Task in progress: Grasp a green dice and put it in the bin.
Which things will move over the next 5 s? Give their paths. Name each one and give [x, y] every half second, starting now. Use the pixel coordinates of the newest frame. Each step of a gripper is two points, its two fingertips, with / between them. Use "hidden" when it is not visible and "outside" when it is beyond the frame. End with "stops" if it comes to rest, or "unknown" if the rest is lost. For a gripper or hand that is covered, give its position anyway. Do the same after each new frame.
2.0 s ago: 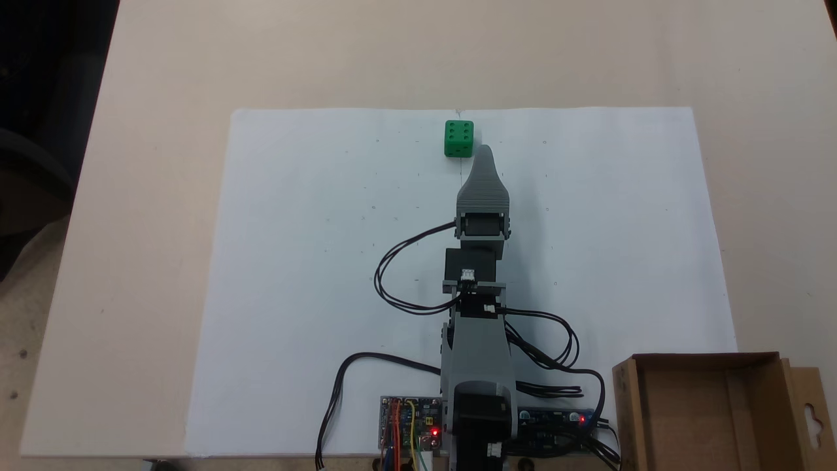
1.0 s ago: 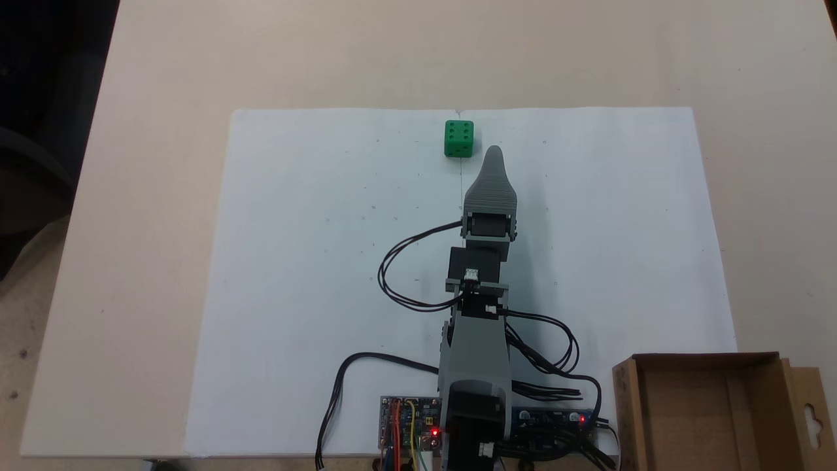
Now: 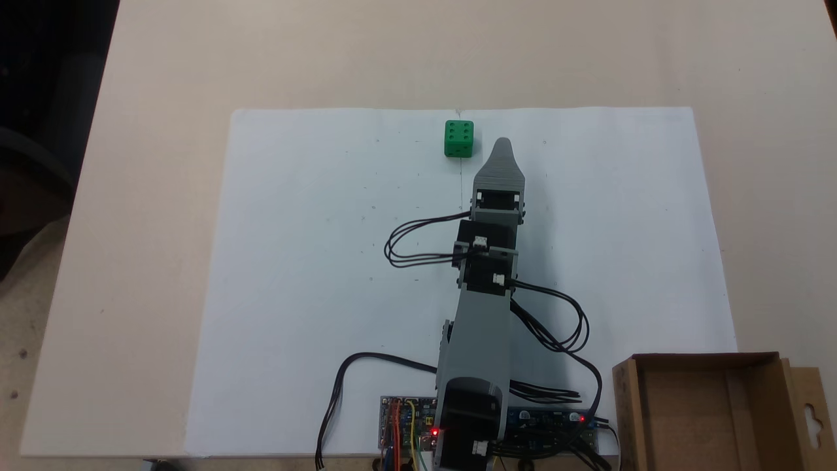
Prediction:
gripper: [504, 132]/[500, 168] [499, 111]/[495, 158] [495, 110]/[492, 155] [480, 92]/[477, 133] [473, 96]/[468, 134] [474, 105]/[467, 140] [465, 113]/[460, 146] [460, 120]/[455, 149] [458, 131]/[455, 149] [491, 113]/[485, 132] [623, 98]/[605, 119]

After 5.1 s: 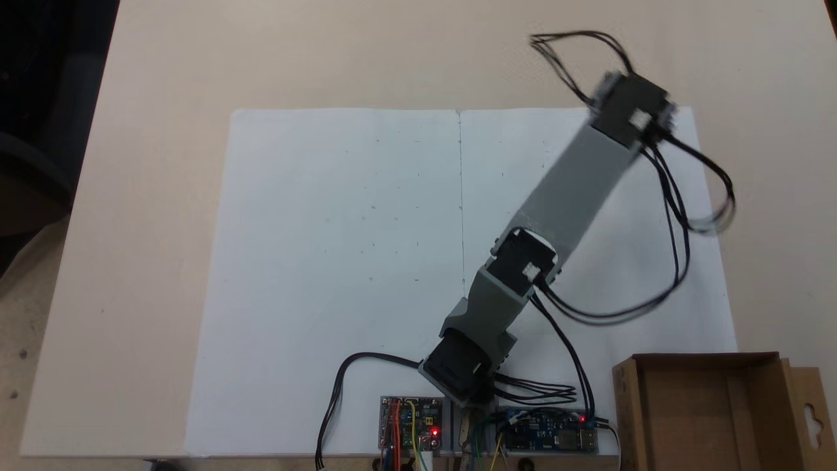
gripper: [656, 118]/[635, 138] [762, 230]/[733, 244] [808, 352]/[772, 359] [753, 404]/[722, 408] [768, 408]/[737, 413] [797, 404]/[740, 414] outside/[819, 229] [613, 2]/[591, 54] [497, 96]/[491, 140] [490, 172]/[484, 210] [481, 173]/[477, 205]

